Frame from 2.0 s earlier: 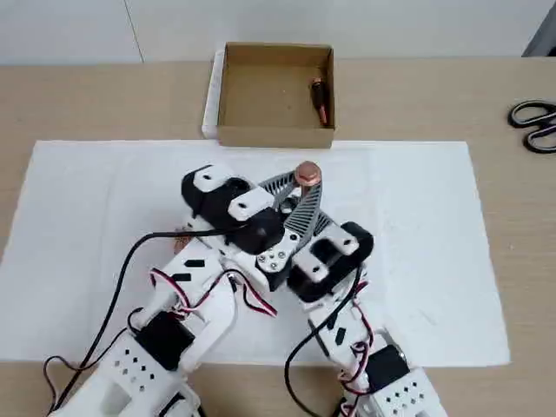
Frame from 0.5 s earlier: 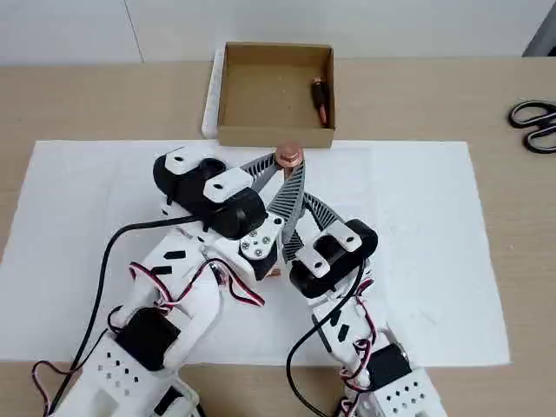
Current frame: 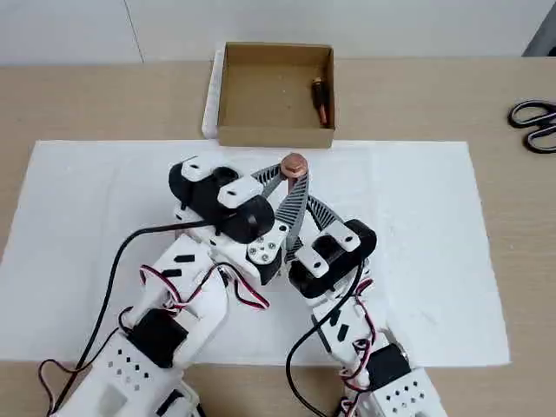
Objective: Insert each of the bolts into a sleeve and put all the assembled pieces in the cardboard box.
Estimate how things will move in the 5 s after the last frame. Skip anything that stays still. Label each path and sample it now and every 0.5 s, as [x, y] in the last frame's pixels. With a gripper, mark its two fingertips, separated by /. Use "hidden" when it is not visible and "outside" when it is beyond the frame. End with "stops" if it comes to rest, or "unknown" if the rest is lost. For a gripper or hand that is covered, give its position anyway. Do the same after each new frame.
copper bolt: [293, 180] [297, 189] [295, 206] [321, 209] hidden hidden hidden hidden [297, 85] stops
black sleeve: [296, 208] [295, 208] [295, 211] [322, 210] hidden hidden hidden hidden hidden hidden [301, 90]
left gripper: [284, 163]/[307, 170] [292, 171]/[313, 182] [274, 167]/[311, 189] [189, 119]/[216, 129] [127, 162]/[135, 162] [115, 173]/[122, 172] [115, 173]/[122, 172] [115, 173]/[122, 172] [116, 174]/[123, 173] [105, 180]/[112, 179] [83, 191]/[90, 189]
right gripper: [286, 206]/[305, 194] [286, 207]/[305, 195] [286, 207]/[306, 196] [310, 206]/[331, 195] [328, 144]/[347, 136] [296, 89]/[314, 83] [291, 91]/[309, 82] [286, 93]/[319, 76] [279, 94]/[315, 76] [250, 128]/[284, 113] [211, 185]/[243, 167]

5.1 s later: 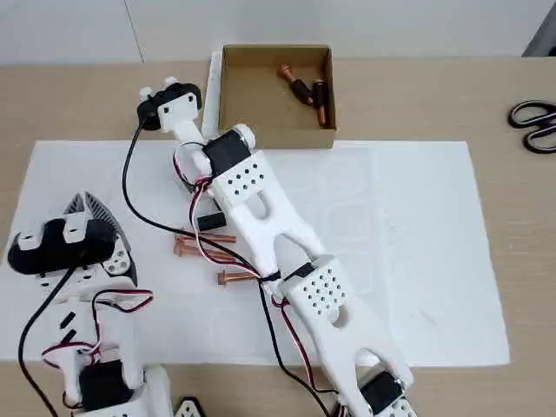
black sleeve: hidden hidden hidden hidden hidden hidden hidden [316, 197] [347, 212] [371, 224] [370, 230]
left gripper: [79, 193]/[86, 191] [77, 193]/[84, 192] [77, 193]/[84, 192] [77, 193]/[84, 192] [77, 193]/[84, 192] [114, 201]/[120, 200] [143, 208]/[150, 207] [144, 213]/[152, 213] [135, 211]/[143, 210] [128, 213]/[140, 208] [144, 224]/[162, 212]
right gripper: [203, 196]/[235, 178] [206, 201]/[235, 184] [208, 201]/[233, 187] [214, 199]/[228, 190] [222, 187]/[238, 178] [232, 197]/[248, 188] [249, 204]/[266, 195] [296, 201]/[317, 191] [335, 211]/[357, 205] [358, 220]/[381, 217] [357, 225]/[379, 222]

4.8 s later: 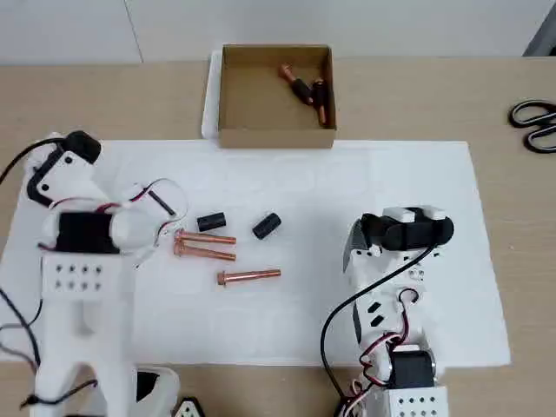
copper bolt: [248, 276] [248, 276] [248, 276] [248, 276] [248, 276] [248, 276] [247, 278] [245, 281] [264, 279] [244, 230] [224, 202]
black sleeve: [371, 225] [368, 236] [368, 237] [377, 238] [377, 238] [378, 238] [382, 238] [388, 238] [389, 238] [379, 236] [328, 214]
left gripper: [129, 219]/[148, 208] [166, 233]/[184, 218] [193, 243]/[209, 224] [210, 253]/[228, 229] [208, 259]/[229, 235] [219, 280]/[237, 258] [224, 281]/[238, 266] [228, 278]/[237, 269] [250, 274]/[259, 266] [231, 224]/[241, 216] [215, 193]/[229, 189]
right gripper: [358, 221]/[381, 218] [356, 232]/[378, 228] [356, 233]/[378, 229] [365, 231]/[387, 229] [365, 231]/[387, 229] [366, 231]/[387, 229] [371, 231]/[392, 230] [377, 231]/[398, 231] [378, 231]/[400, 231] [367, 230]/[388, 228] [315, 211]/[336, 203]

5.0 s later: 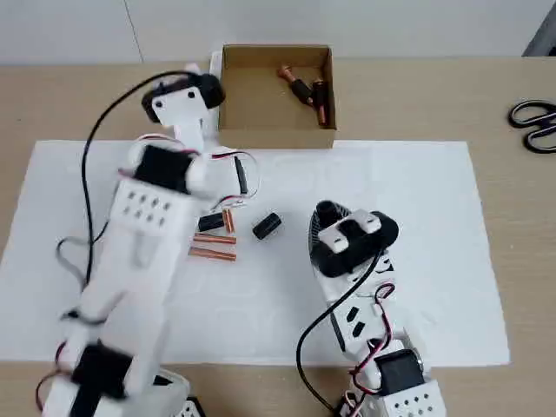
copper bolt: [224, 202] [203, 99] [292, 143] [288, 151] [285, 159] [286, 163] [289, 166] [292, 179] [298, 197] [327, 195] [361, 184]
black sleeve: [328, 214] [300, 204] [301, 202] [301, 201] [301, 200] [301, 200] [301, 201] [302, 201] [302, 203] [328, 197] [362, 187]
left gripper: [215, 193]/[229, 189] [198, 102]/[219, 99] [282, 133]/[308, 136] [279, 143]/[302, 147] [276, 153]/[297, 157] [278, 157]/[298, 160] [281, 159]/[300, 162] [282, 171]/[303, 174] [268, 166]/[306, 178] [214, 160]/[245, 171] [143, 164]/[150, 165]
right gripper: [315, 211]/[336, 203] [287, 201]/[308, 189] [289, 199]/[311, 185] [289, 198]/[310, 184] [289, 197]/[309, 183] [289, 196]/[308, 182] [289, 196]/[308, 182] [289, 196]/[308, 182] [289, 198]/[309, 185] [314, 193]/[336, 182] [345, 171]/[368, 163]

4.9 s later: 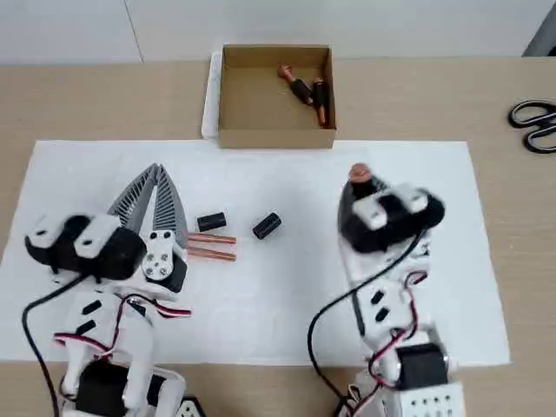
copper bolt: [361, 184] hidden hidden hidden hidden hidden [291, 104] stops
black sleeve: [362, 187] hidden hidden hidden hidden hidden [289, 100] stops
left gripper: [155, 163]/[162, 164] [98, 167]/[106, 167] [96, 167]/[103, 167] [96, 167]/[103, 167] [96, 167]/[103, 167] [96, 167]/[103, 167] [96, 167]/[103, 167] [94, 177]/[101, 177] [72, 183]/[78, 182] [67, 184]/[73, 183] [76, 190]/[83, 189]
right gripper: [349, 185]/[373, 176] [329, 117]/[349, 109] [285, 97]/[303, 91] [281, 103]/[298, 97] [278, 107]/[310, 94] [276, 117]/[307, 106] [257, 139]/[288, 129] [248, 173]/[278, 163] [243, 203]/[277, 196] [248, 206]/[284, 215] [247, 207]/[281, 215]

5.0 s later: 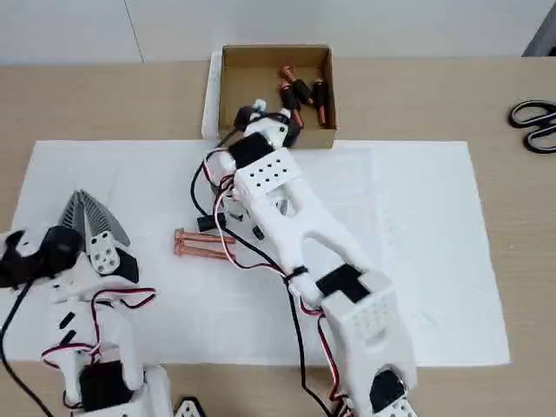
black sleeve: [267, 226] [267, 226] [272, 228] [275, 207] [287, 217] hidden [322, 222] [330, 229] [331, 238] [332, 242] [332, 245]
left gripper: [76, 190]/[83, 189] [76, 191]/[83, 190] [76, 191]/[83, 190] [103, 187]/[110, 187] [154, 202]/[161, 202] [144, 228]/[152, 228] [132, 241]/[139, 241] [143, 208]/[154, 206] [181, 226]/[198, 213] [180, 234]/[196, 218] [179, 243]/[194, 222]
right gripper: [247, 207]/[281, 215] [260, 215]/[284, 231] [266, 218]/[283, 232] [268, 199]/[285, 207] [277, 214]/[296, 215] [280, 236]/[299, 236] [309, 222]/[333, 222] [316, 225]/[340, 222] [317, 233]/[341, 231] [318, 236]/[341, 234] [319, 240]/[342, 238]

